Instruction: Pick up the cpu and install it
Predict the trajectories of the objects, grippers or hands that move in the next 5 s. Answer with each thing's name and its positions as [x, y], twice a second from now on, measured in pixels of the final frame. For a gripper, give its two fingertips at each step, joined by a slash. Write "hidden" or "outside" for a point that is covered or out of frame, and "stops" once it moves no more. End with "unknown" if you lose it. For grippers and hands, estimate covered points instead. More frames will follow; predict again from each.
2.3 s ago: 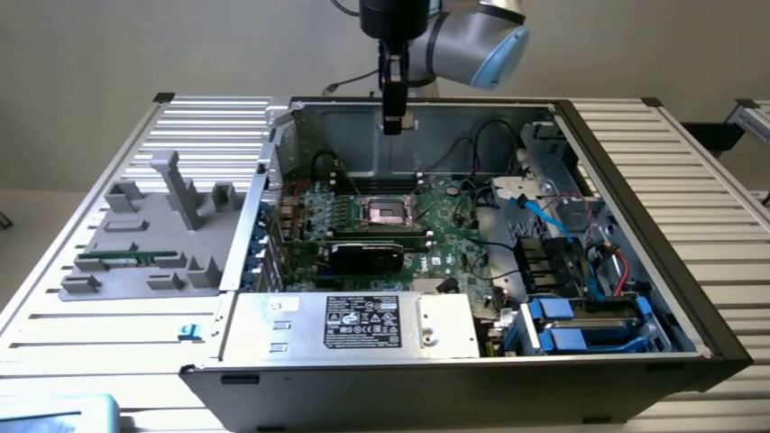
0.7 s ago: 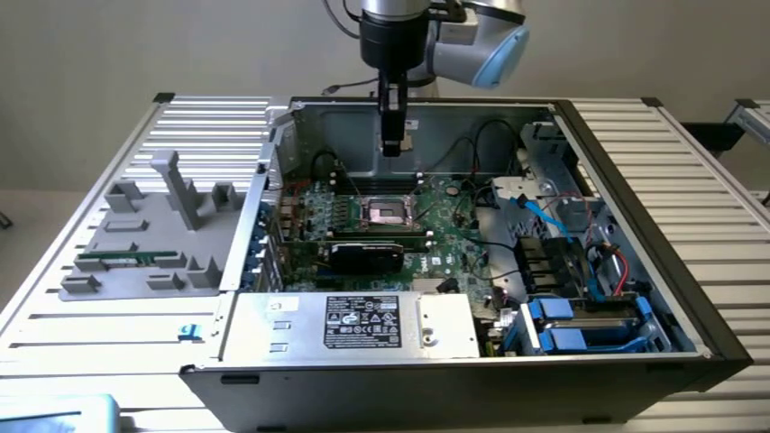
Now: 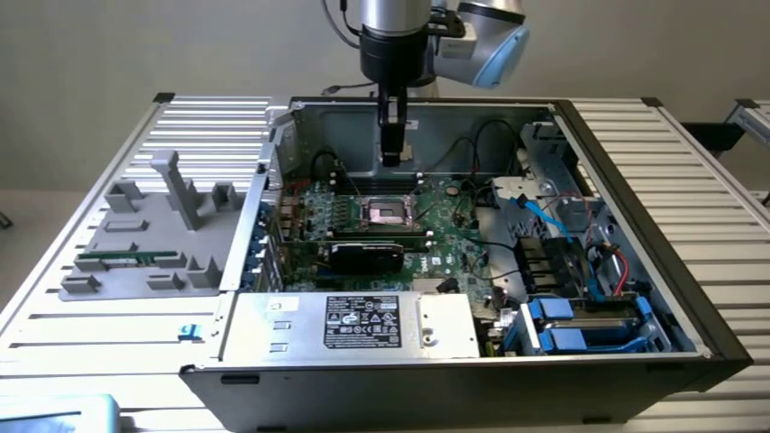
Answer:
square silver CPU: [393, 154] [393, 161] [393, 167] [392, 173] [392, 179] [391, 185] [389, 191] [389, 195] [389, 199] stops
gripper: [391, 164]/[391, 142] [391, 170]/[391, 149] [391, 178]/[391, 156] [391, 184]/[391, 162] [390, 189]/[391, 167] [390, 194]/[390, 172] [389, 199]/[389, 177] [388, 203]/[387, 181] [387, 207]/[386, 185] stops

